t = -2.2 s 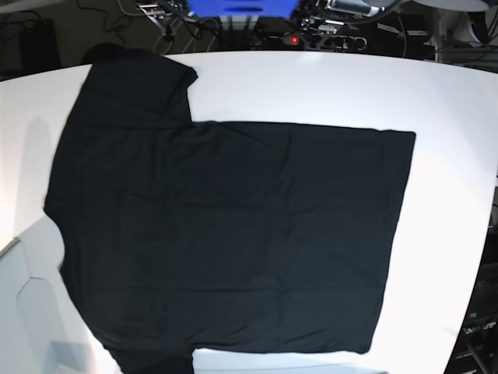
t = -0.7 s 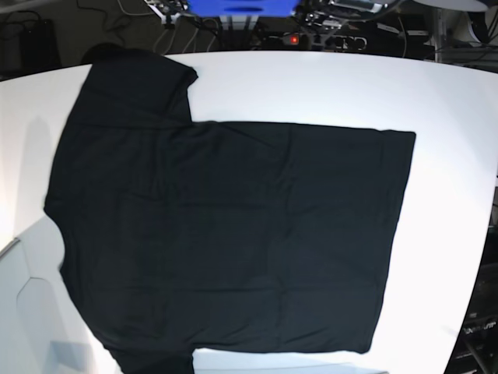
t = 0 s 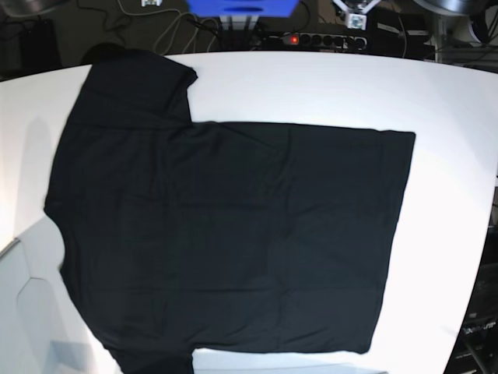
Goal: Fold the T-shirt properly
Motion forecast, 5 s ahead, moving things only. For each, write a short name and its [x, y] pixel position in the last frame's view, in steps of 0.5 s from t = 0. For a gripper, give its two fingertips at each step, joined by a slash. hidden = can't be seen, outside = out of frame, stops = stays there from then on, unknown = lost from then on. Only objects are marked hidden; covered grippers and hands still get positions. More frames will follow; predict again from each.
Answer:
robot's left gripper: [339, 12]/[339, 12] [350, 41]/[350, 41] [408, 90]/[391, 90] [438, 127]/[415, 138] [424, 132]/[402, 141] [419, 134]/[407, 139] [403, 138]/[402, 138] [410, 130]/[409, 130] stops
robot's right gripper: outside [136, 23]/[135, 24] [128, 52]/[112, 53] [131, 73]/[106, 75] [129, 79]/[104, 81] [129, 88]/[104, 90] [112, 91]/[87, 92] [106, 103]/[78, 102] [91, 102]/[65, 101] [107, 102]/[83, 104] [86, 101]/[84, 101]

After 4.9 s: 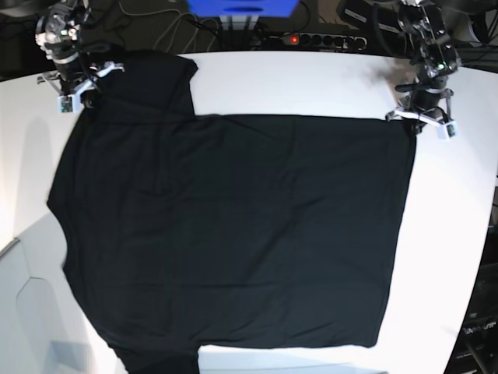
black T-shirt: [220, 221] [224, 233] [227, 245] [231, 257] [231, 260] [230, 263] stops
robot's left gripper: [410, 128]/[409, 128] [423, 127]/[422, 127] [436, 150]/[435, 151] [439, 194]/[438, 195] [424, 231]/[423, 231] [421, 238]/[420, 238] [418, 237]/[417, 238] [434, 235]/[420, 244] [419, 203]/[407, 212] [416, 198]/[405, 207] [409, 198]/[408, 199]
robot's right gripper: [94, 101]/[93, 101] [72, 110]/[70, 110] [67, 150]/[65, 150] [85, 220]/[84, 220] [79, 246]/[77, 246] [85, 262]/[84, 262] [95, 262]/[93, 262] [99, 253]/[76, 257] [99, 232]/[75, 238] [70, 226]/[46, 228] [69, 198]/[48, 198]

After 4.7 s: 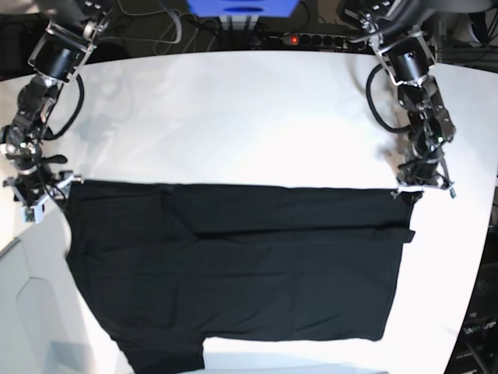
black T-shirt: [230, 264] [230, 264] [224, 254] [220, 249] [219, 275] [220, 267] [219, 253] [217, 244] [216, 231] [216, 196] [214, 174]
robot's left gripper: [411, 199]/[408, 202] [409, 198]/[408, 199] [410, 189]/[409, 190] [415, 196]/[414, 197] [424, 245]/[422, 246] [428, 208]/[427, 209] [434, 192]/[433, 192] [432, 179]/[431, 179] [426, 162]/[425, 163] [421, 121]/[419, 122] [418, 99]/[416, 99]
robot's right gripper: [68, 211]/[46, 212] [70, 192]/[50, 192] [64, 185]/[61, 185] [48, 198]/[44, 199] [32, 269]/[29, 269] [41, 230]/[38, 231] [26, 226]/[23, 226] [19, 237]/[16, 237] [30, 181]/[27, 181] [30, 136]/[27, 136] [34, 102]/[30, 102]

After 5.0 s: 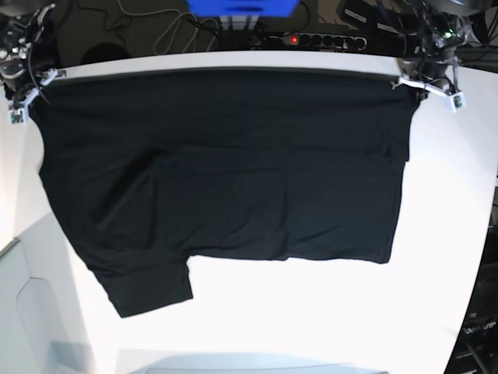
black T-shirt: [214, 174] [213, 168] [212, 165] [212, 165] [212, 165] [212, 165] [212, 165] [212, 164] [214, 153] [216, 143] [214, 130]
robot's left gripper: [418, 99]/[416, 99] [415, 82]/[406, 85] [441, 102]/[417, 112] [453, 197]/[430, 211] [413, 234]/[389, 244] [398, 242]/[375, 252] [388, 244]/[384, 245] [384, 239]/[383, 239] [407, 227]/[406, 228] [422, 199]/[421, 200] [418, 151]/[417, 152]
robot's right gripper: [34, 102]/[30, 102] [35, 95]/[29, 95] [36, 119]/[17, 121] [75, 236]/[55, 238] [83, 255]/[66, 250] [98, 251]/[81, 248] [94, 250]/[92, 249] [89, 252]/[87, 252] [71, 247]/[68, 247] [47, 230]/[44, 230] [54, 175]/[51, 175]

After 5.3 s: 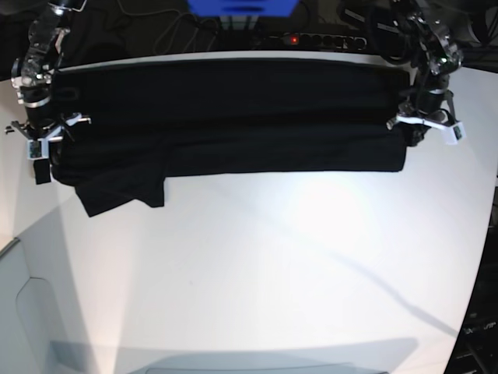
robot's left gripper: [412, 144]/[411, 144] [415, 142]/[400, 149] [407, 149]/[397, 154] [412, 141]/[392, 149] [407, 142]/[394, 147] [406, 148]/[406, 148] [425, 145]/[425, 145] [429, 147]/[422, 150] [421, 140]/[405, 148] [406, 144]/[399, 147] [409, 152]/[409, 153]
robot's right gripper: [59, 163]/[57, 163] [70, 171]/[49, 174] [72, 182]/[50, 184] [72, 182]/[50, 184] [72, 185]/[50, 187] [67, 201]/[46, 202] [83, 210]/[58, 214] [82, 219]/[57, 221] [82, 219]/[57, 221] [82, 219]/[57, 221] [82, 225]/[58, 227]

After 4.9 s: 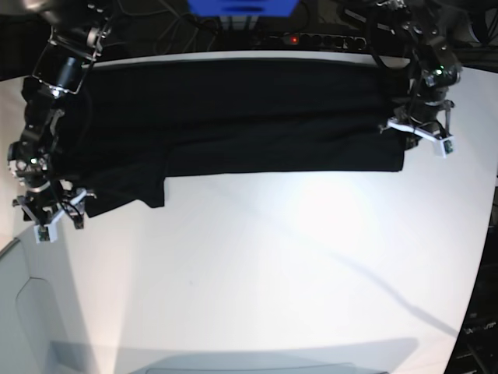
robot's left gripper: [406, 147]/[406, 147] [409, 152]/[408, 152] [411, 152]/[410, 152] [418, 150]/[417, 151] [419, 150]/[418, 150] [419, 149]/[418, 150] [418, 149]/[417, 150] [419, 150]/[418, 150] [420, 149]/[419, 149] [414, 127]/[413, 128] [412, 123]/[411, 123]
robot's right gripper: [81, 225]/[57, 227] [97, 206]/[74, 210] [97, 204]/[81, 207] [78, 213]/[77, 213] [81, 207]/[63, 211] [88, 193]/[70, 196] [75, 199]/[73, 200] [58, 179]/[57, 179] [52, 135]/[50, 135] [53, 121]/[51, 121] [60, 114]/[47, 115]

